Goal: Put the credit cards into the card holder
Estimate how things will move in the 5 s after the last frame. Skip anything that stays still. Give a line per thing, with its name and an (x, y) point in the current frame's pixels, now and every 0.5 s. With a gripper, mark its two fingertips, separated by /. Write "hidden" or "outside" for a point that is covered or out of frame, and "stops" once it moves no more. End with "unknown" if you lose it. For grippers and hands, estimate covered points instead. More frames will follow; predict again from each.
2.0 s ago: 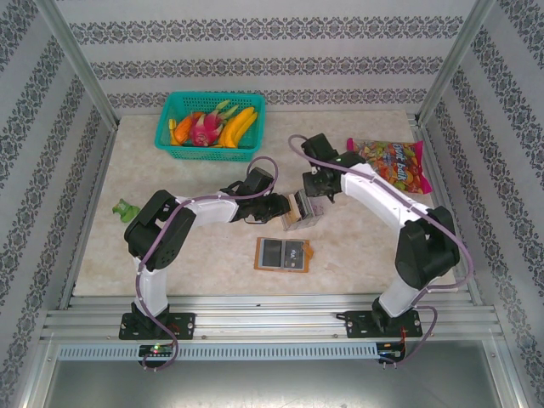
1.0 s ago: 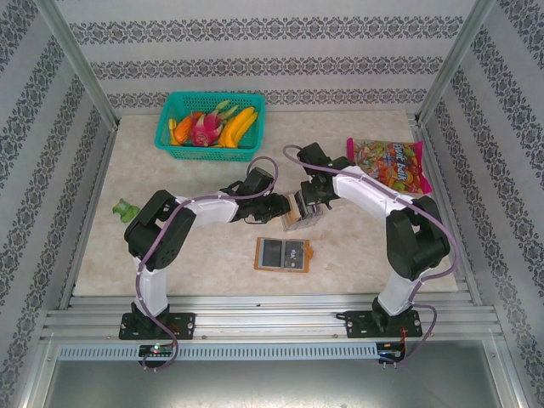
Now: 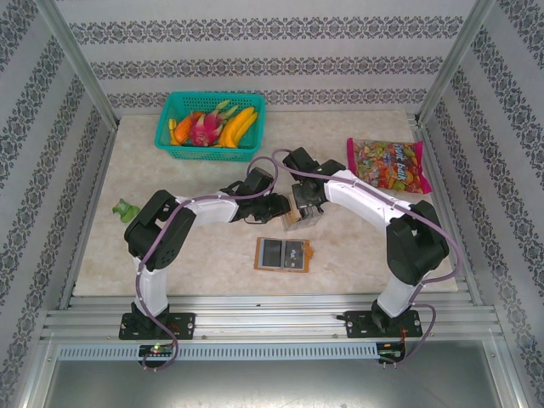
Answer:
white floral credit card: (315, 206) (315, 206) (315, 206) (315, 205) (314, 205) (314, 204) (320, 199) (326, 200) (309, 219) (300, 227) (299, 223)
robot's left gripper: (279, 213)/(288, 210) (279, 213)/(288, 210) (279, 213)/(288, 210) (279, 213)/(287, 210) (279, 213)/(287, 210) (279, 213)/(287, 210) (279, 213)/(287, 210) (272, 208)/(285, 203) (274, 230)/(285, 224) (291, 224)/(297, 219) (293, 220)/(294, 219)
robot's right gripper: (311, 197)/(311, 197) (310, 198)/(313, 197) (303, 199)/(311, 200) (302, 200)/(309, 200) (303, 198)/(308, 198) (312, 195)/(312, 195) (328, 188)/(328, 188) (327, 186)/(327, 186) (311, 228)/(311, 228) (307, 224)/(307, 224) (304, 221)/(305, 222)

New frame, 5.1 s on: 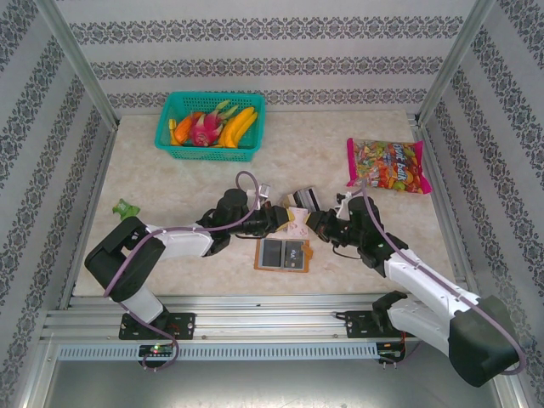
white floral credit card: (298, 222) (300, 215) (302, 213) (299, 241) (295, 250) (300, 254) (305, 256) stops
robot's left gripper: (293, 219)/(294, 218) (296, 211)/(296, 211) (296, 209)/(297, 208) (275, 227)/(284, 219) (250, 245)/(264, 242) (250, 249)/(263, 246) stops
robot's right gripper: (304, 221)/(305, 222) (302, 214)/(304, 217) (300, 210)/(300, 210) (301, 226)/(301, 226) (297, 243)/(297, 243) (312, 245)/(312, 245) (309, 247)/(309, 247) (309, 249)/(309, 249) (306, 248)/(306, 248) (309, 249)/(309, 249) (305, 247)/(305, 247)

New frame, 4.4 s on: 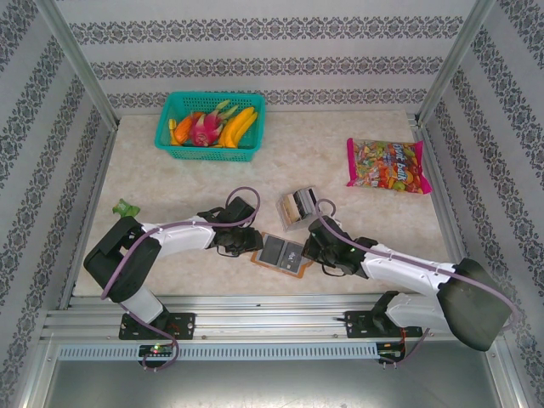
white floral credit card: (307, 253) (307, 253) (307, 252) (308, 253) (305, 258) (297, 258) (302, 258) (306, 258) (308, 257) (308, 255) (304, 255)

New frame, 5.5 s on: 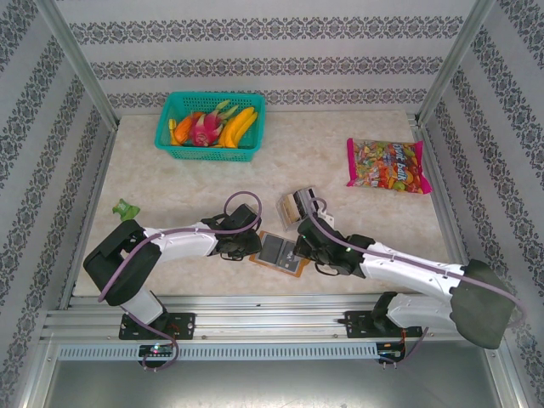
white floral credit card: (299, 253) (299, 258) (300, 258) (298, 256) (291, 252) (291, 251) (285, 250) (292, 252) (301, 253) stops
orange leather card holder: (280, 253) (280, 253) (280, 253) (280, 253) (280, 253) (282, 254) (288, 254) (292, 253) stops
robot's left gripper: (253, 250)/(259, 249) (253, 250)/(259, 249) (253, 251)/(258, 249) (253, 251)/(259, 249) (253, 251)/(259, 249) (254, 250)/(260, 248) (263, 252)/(266, 251) (264, 256)/(270, 254) stops
robot's right gripper: (301, 244)/(301, 244) (305, 252)/(305, 252) (306, 251)/(306, 251) (302, 248)/(302, 248) (293, 241)/(293, 241) (281, 238)/(281, 238) (282, 235)/(282, 235) (295, 240)/(295, 240) (303, 252)/(303, 252) (295, 249)/(295, 249) (292, 244)/(292, 244)

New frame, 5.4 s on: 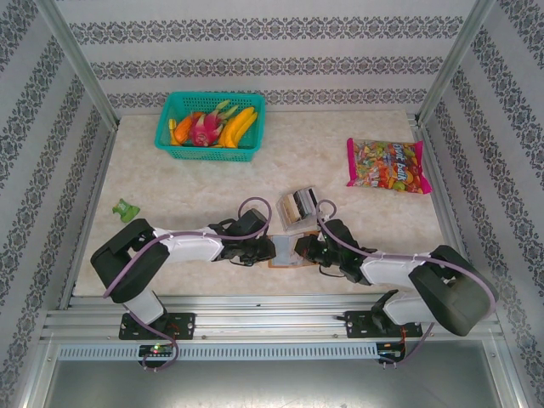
white floral credit card: (298, 251) (299, 250) (298, 250) (296, 250) (294, 250) (289, 250) (285, 250) stops
robot's right gripper: (295, 247)/(295, 247) (294, 246)/(294, 246) (294, 248)/(294, 248) (288, 246)/(291, 248) (294, 248)/(302, 251) (288, 248)/(291, 249) (290, 248)/(295, 250) (291, 245)/(299, 246) (310, 240)/(327, 239) (317, 244)/(321, 244) (315, 244)/(317, 244)

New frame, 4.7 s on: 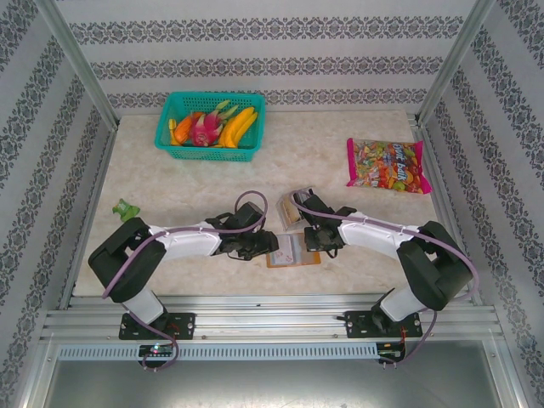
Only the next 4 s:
orange leather card holder: (293, 250) (294, 249) (298, 247) (301, 245) (289, 247) (277, 250) (275, 249) (272, 248) (271, 245)
robot's left gripper: (263, 252)/(276, 248) (267, 251)/(278, 248) (282, 238)/(291, 235) (296, 243)/(303, 240) (282, 238)/(292, 236) (263, 238)/(273, 236) (259, 241)/(270, 239) stops
robot's right gripper: (316, 244)/(318, 244) (316, 244)/(317, 244) (313, 243)/(314, 243) (317, 241)/(325, 243) (308, 247)/(315, 248) (287, 250)/(296, 249) (286, 261)/(296, 256) (279, 256)/(291, 250) (280, 251)/(285, 248)

